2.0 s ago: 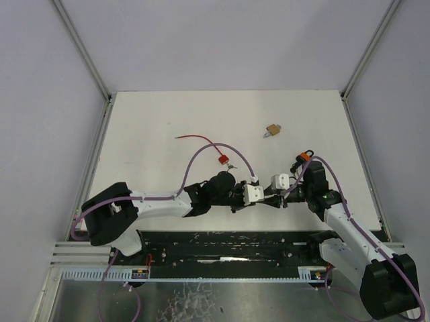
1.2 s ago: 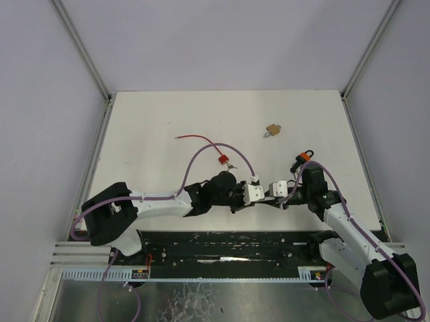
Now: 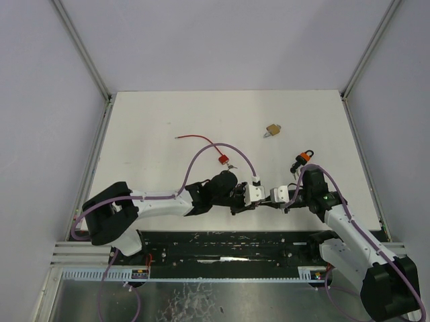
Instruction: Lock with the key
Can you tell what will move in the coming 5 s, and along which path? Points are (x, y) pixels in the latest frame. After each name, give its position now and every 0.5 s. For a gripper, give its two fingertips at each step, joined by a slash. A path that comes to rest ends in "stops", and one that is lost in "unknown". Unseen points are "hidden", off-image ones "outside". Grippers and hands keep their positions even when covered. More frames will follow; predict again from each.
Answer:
red cable padlock: hidden hidden hidden (251, 203) (251, 203) (250, 201) (248, 196) (249, 192) (249, 191) (247, 196) (244, 196)
small silver keys: hidden hidden (263, 204) (262, 204) (262, 203) (261, 202) (262, 196) (262, 191) (262, 190) (260, 192) (256, 192)
robot's left gripper: (256, 205)/(256, 209) (257, 210)/(257, 214) (256, 203)/(257, 207) (258, 206)/(258, 209) (258, 203)/(258, 206) (256, 187)/(259, 205) (230, 177)/(239, 200) (232, 169)/(241, 190) (242, 170)/(249, 189) (248, 182)/(251, 195) (256, 193)/(256, 203)
robot's right gripper: (258, 203)/(258, 203) (260, 209)/(260, 209) (259, 201)/(259, 201) (260, 203)/(260, 203) (259, 200)/(259, 200) (258, 201)/(258, 201) (262, 191)/(262, 191) (262, 188)/(262, 188) (262, 182)/(262, 182) (258, 189)/(258, 189) (256, 190)/(256, 190)

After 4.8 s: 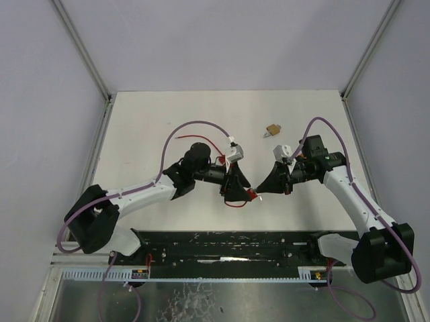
red cable padlock: (246, 197) (240, 193) (234, 189) (250, 165) (256, 157) (255, 160) (257, 158) (261, 158) (260, 161) (248, 170) hidden
small silver keys: (259, 195) (251, 187) (243, 178) (256, 153) (261, 144) (257, 144) (259, 141) (265, 140) (268, 147) (258, 166) hidden
robot's left gripper: (252, 188)/(253, 200) (258, 198)/(258, 200) (248, 185)/(249, 188) (267, 141)/(268, 144) (265, 147)/(266, 150) (263, 145)/(264, 148) (266, 144)/(266, 146) (275, 141)/(276, 144) (275, 154)/(276, 156) (257, 167)/(257, 171) (256, 178)/(256, 182)
robot's right gripper: (256, 190)/(256, 190) (256, 190)/(256, 190) (261, 187)/(259, 172) (261, 176)/(258, 165) (259, 176)/(259, 168) (256, 168)/(256, 166) (255, 168)/(255, 168) (260, 164)/(260, 164) (263, 171)/(263, 163) (274, 192)/(272, 170) (267, 186)/(266, 177)

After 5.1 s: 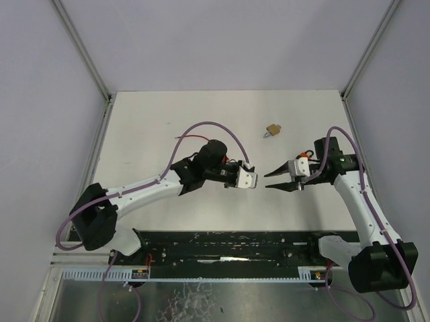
robot's left gripper: (256, 179)/(255, 183) (256, 184)/(255, 188) (256, 184)/(255, 187) (256, 183)/(256, 187) (261, 179)/(260, 182) (265, 183)/(264, 187) (265, 175)/(265, 179) (257, 168)/(257, 172) (257, 178)/(257, 182) (258, 180)/(258, 184) (260, 183)/(259, 187)
robot's right gripper: (265, 186)/(264, 177) (257, 184)/(256, 178) (254, 182)/(253, 181) (255, 181)/(255, 181) (259, 177)/(259, 177) (264, 186)/(264, 186) (265, 176)/(265, 176) (273, 182)/(273, 182) (269, 188)/(269, 178) (267, 189)/(267, 180) (263, 184)/(262, 177)

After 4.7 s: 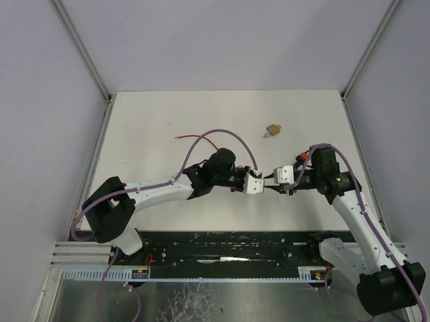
robot's right gripper: (265, 186)/(264, 178) (261, 185)/(260, 179) (258, 188)/(258, 183) (258, 184)/(258, 181) (261, 182)/(262, 174) (258, 179)/(258, 175) (257, 180)/(257, 179) (258, 181)/(258, 181) (261, 185)/(261, 185) (259, 186)/(259, 185) (258, 180)/(258, 179)

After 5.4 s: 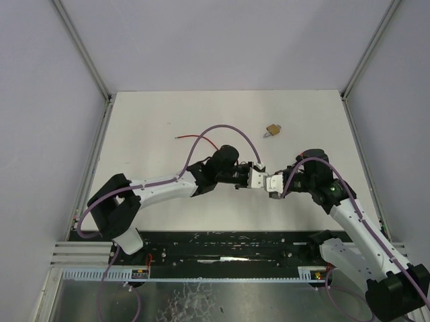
robot's left gripper: (262, 177)/(262, 181) (261, 176)/(261, 180) (262, 184)/(261, 188) (264, 171)/(264, 175) (269, 168)/(269, 172) (262, 175)/(261, 179) (260, 178)/(259, 182) (260, 179)/(260, 183) (260, 180)/(260, 184) (260, 168)/(259, 185) (255, 162)/(255, 180)
robot's right gripper: (263, 177)/(263, 177) (262, 176)/(262, 176) (263, 183)/(263, 183) (266, 174)/(266, 174) (270, 172)/(270, 172) (273, 170)/(273, 170) (266, 185)/(266, 175) (261, 181)/(262, 175) (259, 181)/(259, 181) (260, 175)/(260, 175) (261, 174)/(261, 174)

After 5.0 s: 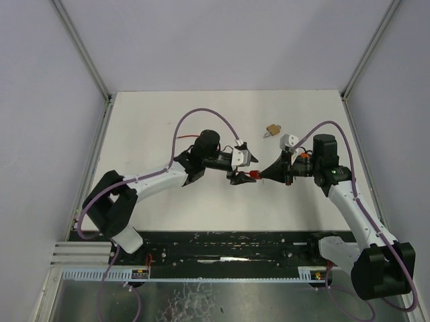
robot's left gripper: (258, 163)/(257, 180) (262, 177)/(261, 180) (264, 181)/(262, 184) (262, 180)/(261, 184) (265, 175)/(265, 179) (260, 174)/(259, 178) (253, 172)/(252, 176) stops
robot's right gripper: (261, 174)/(261, 174) (262, 175)/(262, 175) (266, 180)/(266, 180) (266, 183)/(266, 183) (270, 178)/(270, 178) (267, 178)/(267, 178) (266, 183)/(266, 181) (261, 182)/(261, 172) (258, 178)/(259, 172) (257, 173)/(258, 172) (257, 172)/(258, 170)

